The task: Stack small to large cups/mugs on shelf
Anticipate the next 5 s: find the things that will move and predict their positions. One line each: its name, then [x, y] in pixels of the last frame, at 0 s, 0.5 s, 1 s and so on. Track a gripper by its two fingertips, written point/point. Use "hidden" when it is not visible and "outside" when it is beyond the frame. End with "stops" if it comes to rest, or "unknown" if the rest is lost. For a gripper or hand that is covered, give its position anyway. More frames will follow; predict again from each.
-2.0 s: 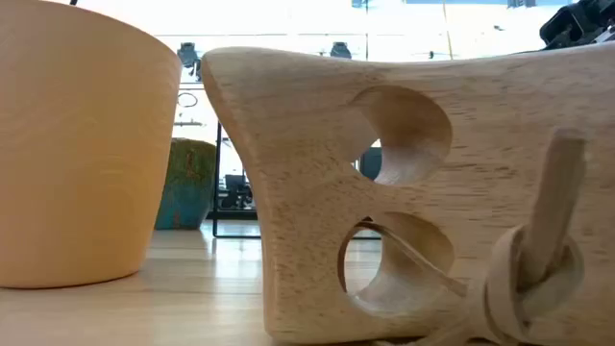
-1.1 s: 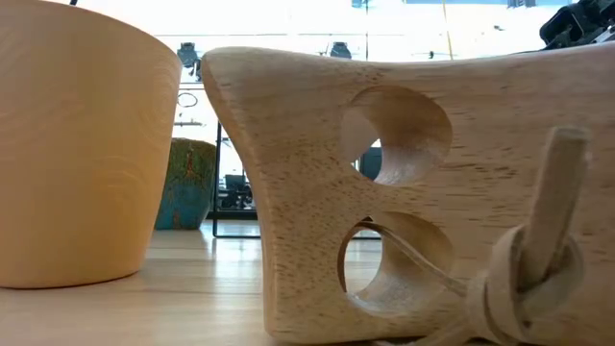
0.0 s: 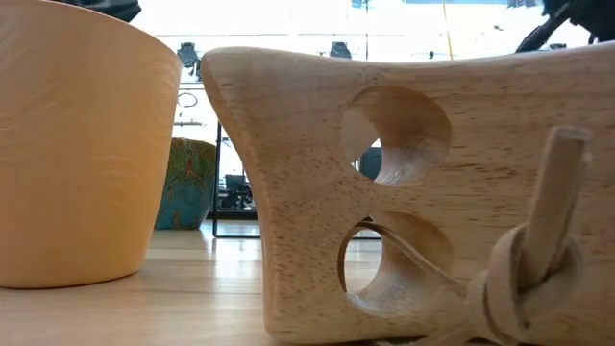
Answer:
left gripper: [120, 38]/[130, 40] [140, 8]/[144, 15] [123, 0]/[136, 0] outside outside [80, 48]/[128, 45] [99, 85]/[157, 83] [121, 115]/[175, 113] [140, 140]/[177, 135] [160, 161]/[183, 156] [168, 167]/[182, 162]

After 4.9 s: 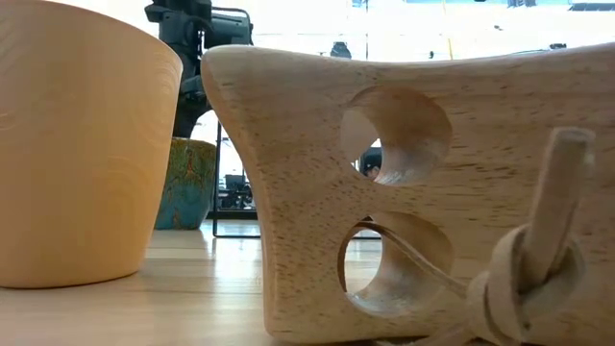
teal glazed ceramic mug: [180, 184] [180, 184] [180, 183] [183, 143] [187, 103] [198, 76] [217, 65] [250, 65] [291, 29] [307, 7] hidden
left gripper: [167, 167]/[183, 161] [171, 168]/[180, 164] [174, 165]/[179, 163] [177, 125]/[182, 123] [181, 85]/[186, 83] [193, 61]/[198, 59] [208, 55]/[213, 53] [238, 56]/[243, 53] [276, 20]/[281, 17] [286, 0]/[292, 0] outside

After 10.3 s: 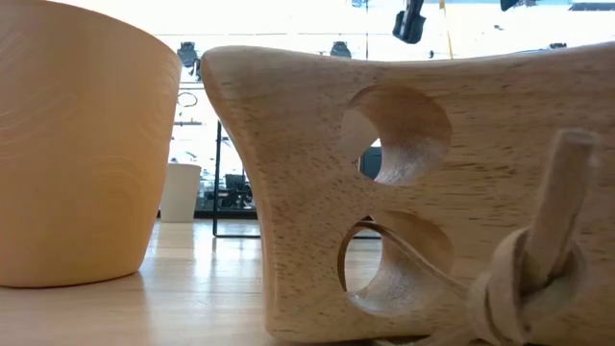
teal glazed ceramic mug: hidden hidden [361, 19] [353, 53] [355, 77] hidden hidden hidden hidden hidden hidden
right gripper: outside [355, 12]/[356, 9] [361, 31]/[361, 23] [357, 61]/[356, 55] [356, 92]/[355, 85] [351, 112]/[350, 105] [351, 123]/[350, 116] [351, 130]/[351, 123] [352, 141]/[351, 129] [352, 146]/[351, 126] [352, 138]/[351, 116]

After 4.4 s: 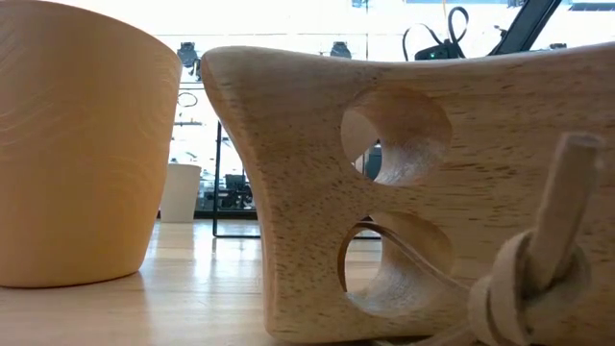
right gripper: [352, 147]/[351, 128] [352, 140]/[351, 118] [352, 132]/[351, 108] [360, 120]/[359, 95] [385, 94]/[383, 69] [423, 55]/[424, 29] [462, 22]/[471, 9] [491, 38]/[507, 36] [507, 104]/[522, 104] [518, 111]/[528, 111] [508, 70]/[515, 69]

